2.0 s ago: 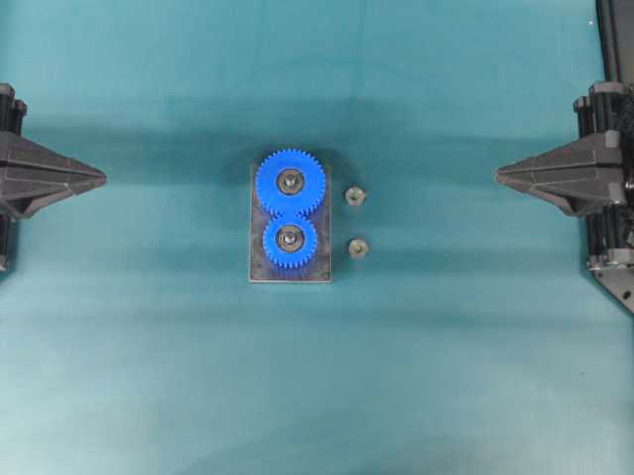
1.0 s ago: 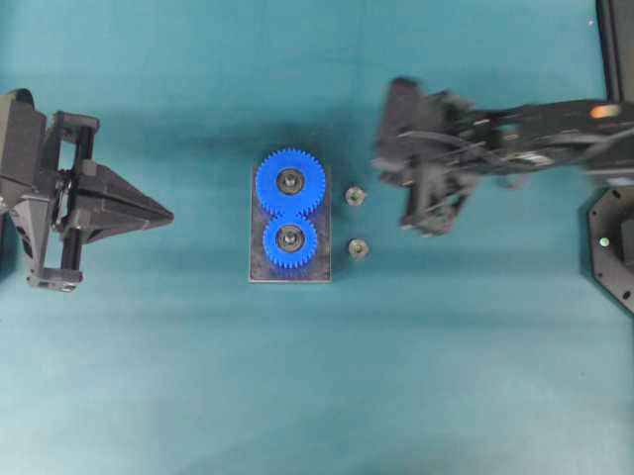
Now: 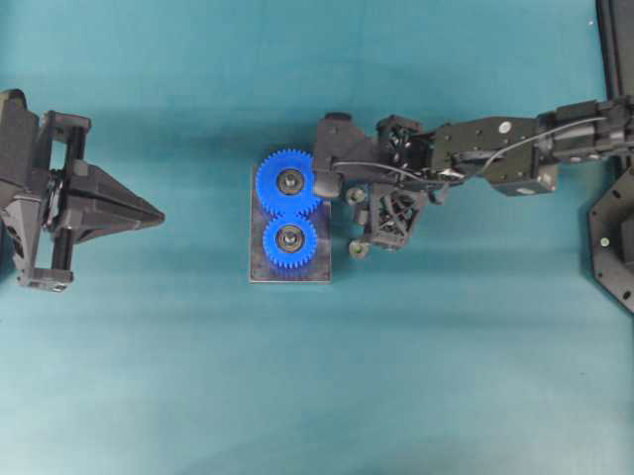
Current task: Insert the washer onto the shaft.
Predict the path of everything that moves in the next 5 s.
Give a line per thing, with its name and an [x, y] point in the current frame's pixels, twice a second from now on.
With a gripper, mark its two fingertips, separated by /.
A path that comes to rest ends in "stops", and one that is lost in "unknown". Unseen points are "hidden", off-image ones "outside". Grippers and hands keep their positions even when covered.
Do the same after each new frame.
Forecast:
metal washer: [355, 196] [355, 196] [344, 185] [299, 180] [291, 181] [290, 181] [290, 181] [290, 181] [290, 181] [290, 181] hidden
metal washer: [358, 248] [358, 248] [358, 248] [358, 248] [358, 248] [358, 248] [358, 248] [358, 248] [358, 248] [358, 248] [345, 242]
robot's left gripper: [171, 218]/[171, 222] [171, 218]/[170, 221] [169, 220]/[169, 224] [167, 222]/[167, 225] [163, 221]/[163, 224] [159, 220]/[158, 223] stops
robot's right gripper: [355, 220]/[361, 181] [353, 212]/[355, 194] [347, 195]/[350, 175] [304, 187]/[306, 166] [290, 184]/[292, 163] [288, 188]/[290, 168] [291, 190]/[293, 169] [294, 196]/[297, 165] [329, 216]/[336, 162] [368, 272]/[370, 230] [356, 269]/[359, 230]

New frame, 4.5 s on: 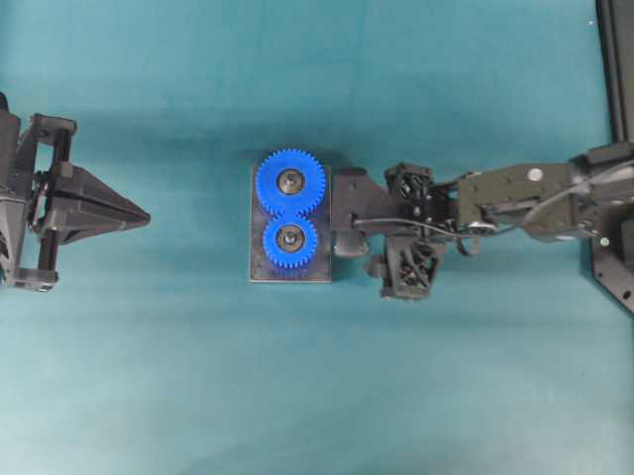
metal washer: [358, 248] [345, 241] [333, 235] [320, 228] [294, 233] [291, 238] stops
robot's left gripper: [156, 219]/[156, 223] [156, 219]/[156, 223] [156, 219]/[156, 223] [155, 221]/[155, 224] [154, 220]/[154, 224] [152, 220]/[152, 224] [152, 221]/[151, 224] [149, 220]/[149, 223] [149, 220]/[148, 223] [142, 219]/[142, 222] [120, 218]/[119, 222]
robot's right gripper: [368, 272]/[370, 229] [356, 268]/[359, 230] [365, 258]/[367, 240] [317, 231]/[320, 211] [292, 235]/[295, 215] [292, 241]/[295, 220] [291, 244]/[293, 224] [290, 247]/[292, 227] [292, 250]/[294, 230] [292, 274]/[297, 220] [341, 245]/[345, 206]

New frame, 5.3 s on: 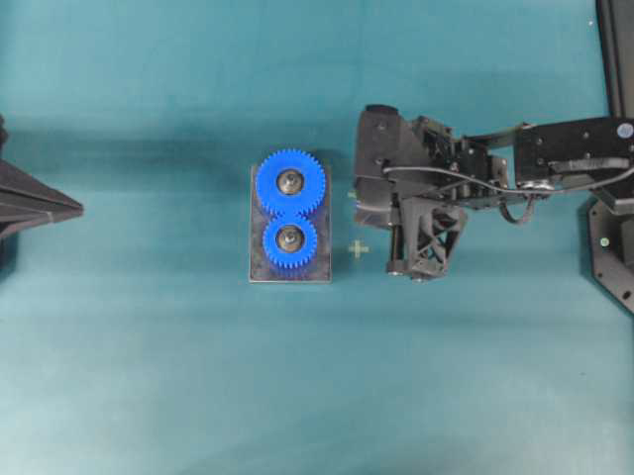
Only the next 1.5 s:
robot's right gripper: [363, 223]/[363, 217] [351, 213]/[351, 209] [352, 211]/[353, 206] [359, 209]/[360, 204]

